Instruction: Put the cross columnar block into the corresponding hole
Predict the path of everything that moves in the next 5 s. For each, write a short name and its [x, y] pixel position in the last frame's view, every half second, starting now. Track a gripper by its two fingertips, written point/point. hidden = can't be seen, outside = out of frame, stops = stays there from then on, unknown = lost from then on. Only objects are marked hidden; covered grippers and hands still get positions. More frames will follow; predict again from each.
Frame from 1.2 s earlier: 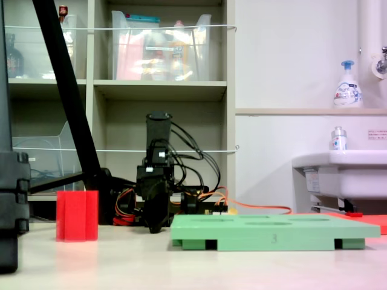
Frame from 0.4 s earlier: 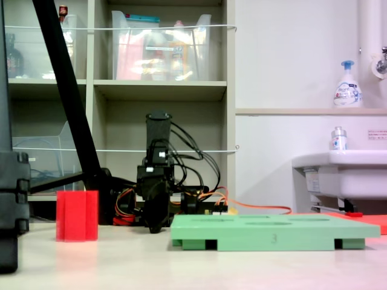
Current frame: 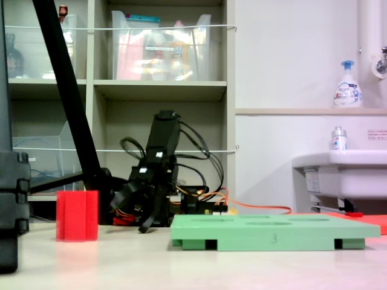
red cross-shaped block: [77, 216] [77, 216] [77, 216] [77, 216] [77, 216] [77, 216] [80, 215] [88, 208] [127, 192] [185, 184] [211, 191]
black robot gripper: [112, 209]/[142, 231] [108, 161]/[150, 158] [90, 148]/[144, 166] [72, 157]/[134, 184] [55, 171]/[124, 201] [30, 191]/[110, 222] [43, 196]/[105, 213] [62, 194]/[113, 204] [108, 178]/[153, 185] [165, 172]/[211, 179] [190, 180]/[237, 185]

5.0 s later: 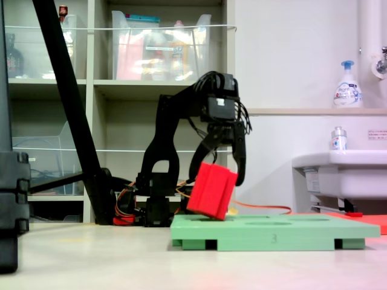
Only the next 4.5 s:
red cross-shaped block: [212, 191] [213, 194] [216, 200] [217, 206] [213, 214] stops
black robot gripper: [192, 180]/[238, 185] [192, 183]/[239, 189] [195, 188]/[242, 195] [195, 194]/[243, 201] [182, 194]/[235, 207] [170, 155]/[235, 179] [144, 53]/[168, 62] [126, 143]/[155, 173] [137, 197]/[156, 218] [155, 230]/[157, 231]

